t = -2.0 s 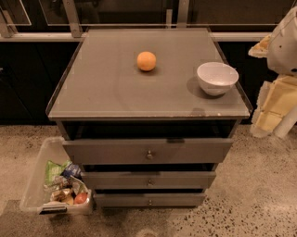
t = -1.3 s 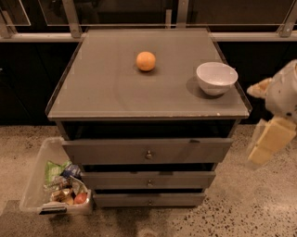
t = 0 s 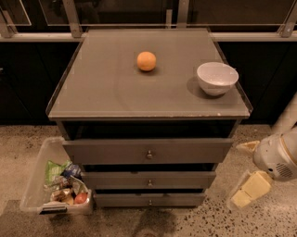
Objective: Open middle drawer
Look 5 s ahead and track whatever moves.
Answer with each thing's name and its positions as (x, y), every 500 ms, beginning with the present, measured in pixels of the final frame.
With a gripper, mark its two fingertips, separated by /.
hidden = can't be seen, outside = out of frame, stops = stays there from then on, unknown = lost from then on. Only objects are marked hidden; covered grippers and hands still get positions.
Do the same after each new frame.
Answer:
robot gripper: (237, 147)/(232, 206) (226, 167)/(218, 220) (215, 174)/(212, 225) (218, 175)/(211, 227) (218, 176)/(209, 226) (212, 174)/(204, 221) (212, 174)/(204, 221) (209, 174)/(199, 219) (200, 169)/(188, 213) (198, 171)/(186, 214) (194, 169)/(182, 211)

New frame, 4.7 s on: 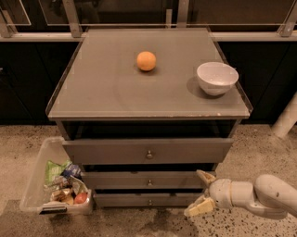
robot gripper: (197, 171)/(185, 214) (193, 168)/(181, 209) (191, 165)/(178, 203) (191, 163)/(177, 200) (192, 162)/(178, 198) (194, 162)/(179, 197) (194, 163)/(179, 199) (193, 164)/(179, 200) (195, 168)/(183, 205) (195, 171)/(186, 207) (192, 167)/(180, 202)

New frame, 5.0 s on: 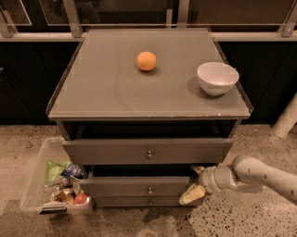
gray middle drawer with metal knob: (148, 181) (148, 181) (148, 182) (148, 184) (148, 185) stops
robot gripper: (192, 167)/(180, 202) (191, 169)/(181, 204) (191, 172)/(182, 209) (193, 175)/(186, 212) (197, 179)/(194, 218) (202, 183)/(203, 224) (198, 176)/(201, 218) (197, 178)/(200, 220) (193, 182)/(196, 223) (191, 184)/(193, 225) (191, 184)/(193, 227)

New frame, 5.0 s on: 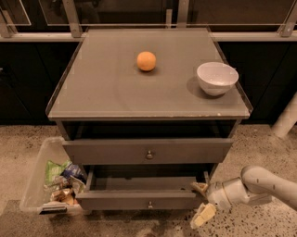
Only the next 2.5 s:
gray middle drawer with metal knob: (148, 187) (148, 187) (148, 188) (148, 189) (148, 192) (148, 197)
robot gripper: (191, 184)/(193, 227) (190, 181)/(192, 223) (189, 182)/(191, 223) (189, 185)/(190, 226) (193, 191)/(194, 230) (200, 198)/(200, 235)

